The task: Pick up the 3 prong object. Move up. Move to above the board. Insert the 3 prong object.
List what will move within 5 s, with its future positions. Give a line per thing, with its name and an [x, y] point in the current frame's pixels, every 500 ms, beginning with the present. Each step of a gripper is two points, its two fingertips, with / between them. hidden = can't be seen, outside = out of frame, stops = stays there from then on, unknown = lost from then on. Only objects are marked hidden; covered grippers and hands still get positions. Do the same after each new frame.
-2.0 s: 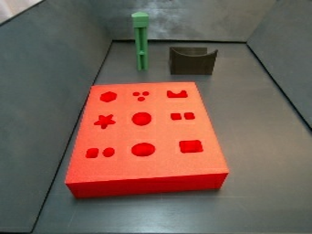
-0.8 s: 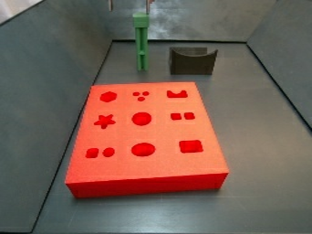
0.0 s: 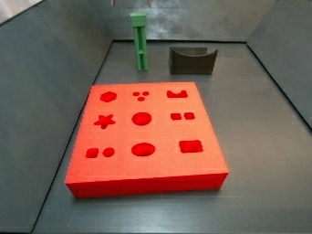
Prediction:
green three-prong peg: [140, 40] [141, 40] [141, 40] [141, 41] [141, 41] [141, 41] [140, 41] [135, 40] [134, 40] [135, 35] [133, 22]
gripper: [149, 7]/[117, 6] [154, 6]/[122, 5] [147, 19]/[116, 19] [149, 22]/[118, 22] [150, 28]/[119, 28] [149, 29]/[118, 29] [152, 31]/[121, 31] [143, 31]/[129, 31] [141, 31]/[127, 31] [143, 29]/[129, 29] [141, 10]/[126, 10]

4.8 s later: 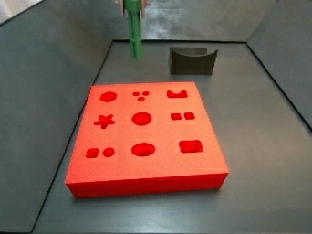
green three-prong peg: [135, 27] [131, 16] hidden hidden hidden [137, 4] [146, 7] [147, 10] [145, 12] [145, 18] [145, 22]
gripper: [142, 16]/[127, 16] outside outside outside outside outside outside outside outside outside outside

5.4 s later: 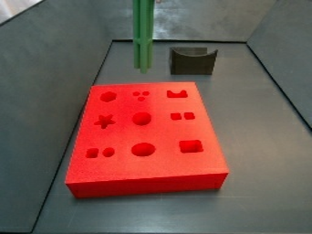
green three-prong peg: [143, 26] [141, 32] [139, 42] [139, 46] [143, 48] [144, 50] [143, 53] stops
gripper: [157, 2]/outside [154, 20]/[130, 17] [151, 35]/[129, 32] [151, 39]/[129, 36] [155, 40]/[133, 36] [156, 43]/[135, 40] [155, 46]/[134, 42] stops

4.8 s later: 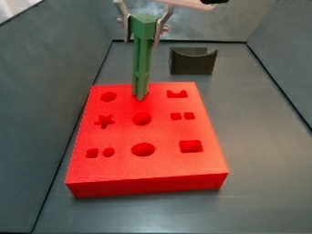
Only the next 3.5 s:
green three-prong peg: [142, 53] [142, 54] [143, 61] [140, 66] [137, 72] [135, 77] stops
gripper: [154, 46]/[133, 42] [155, 47]/[134, 43] [155, 54]/[135, 50] [153, 66]/[134, 63] [152, 69]/[134, 67] [143, 69]/[125, 69] stops

